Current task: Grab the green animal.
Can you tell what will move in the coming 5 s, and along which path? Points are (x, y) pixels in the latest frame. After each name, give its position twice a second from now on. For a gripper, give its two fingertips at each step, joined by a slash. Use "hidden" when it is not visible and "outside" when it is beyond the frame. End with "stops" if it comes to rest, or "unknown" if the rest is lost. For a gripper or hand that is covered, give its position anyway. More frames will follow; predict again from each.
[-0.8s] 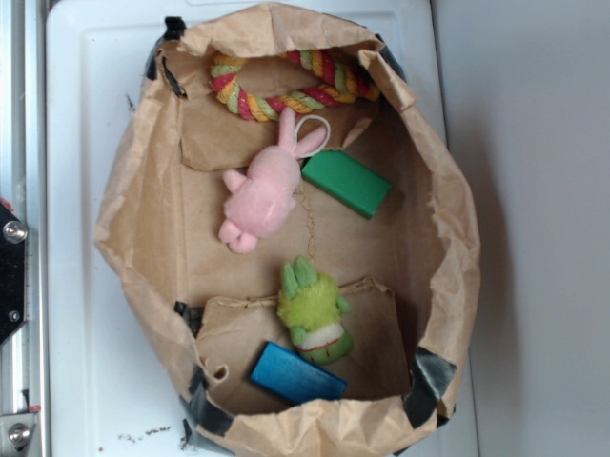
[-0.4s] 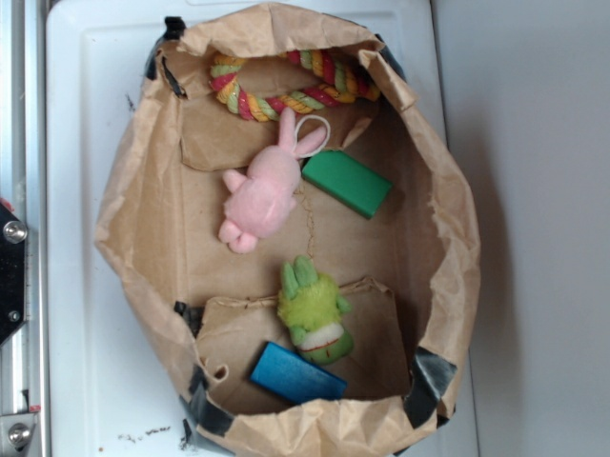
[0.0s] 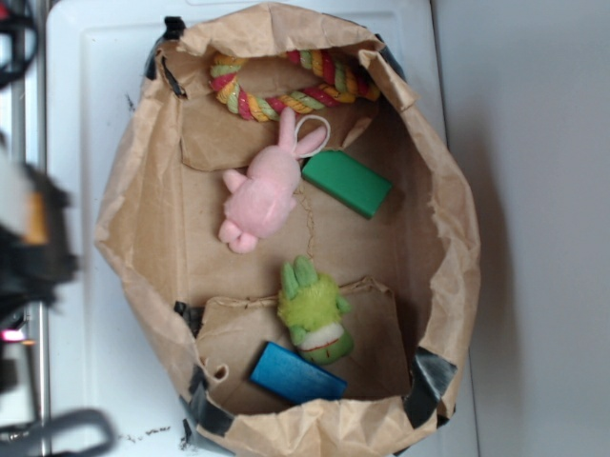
black robot gripper: outside (221, 347)/(295, 273) (293, 314)/(367, 259) (287, 305)/(359, 259) (285, 313)/(355, 269) (282, 320)/(351, 279) (283, 324)/(347, 287) (290, 323)/(343, 292) (297, 322)/(340, 297) (302, 319)/(341, 296) (306, 314)/(346, 290)

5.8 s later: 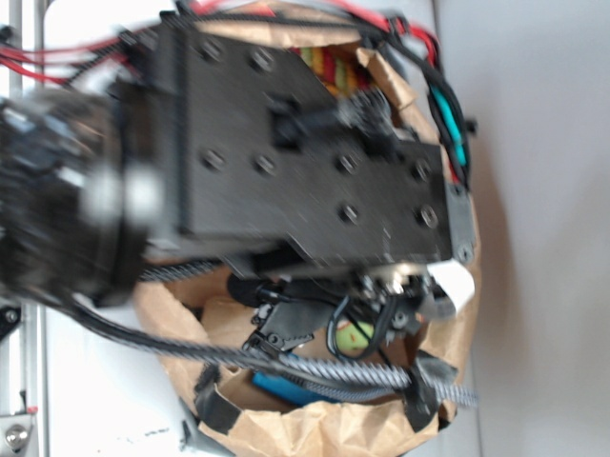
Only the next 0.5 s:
green plush animal: (340, 304) (339, 267)
black robot gripper: (313, 306)/(354, 281) (311, 269)/(355, 249)

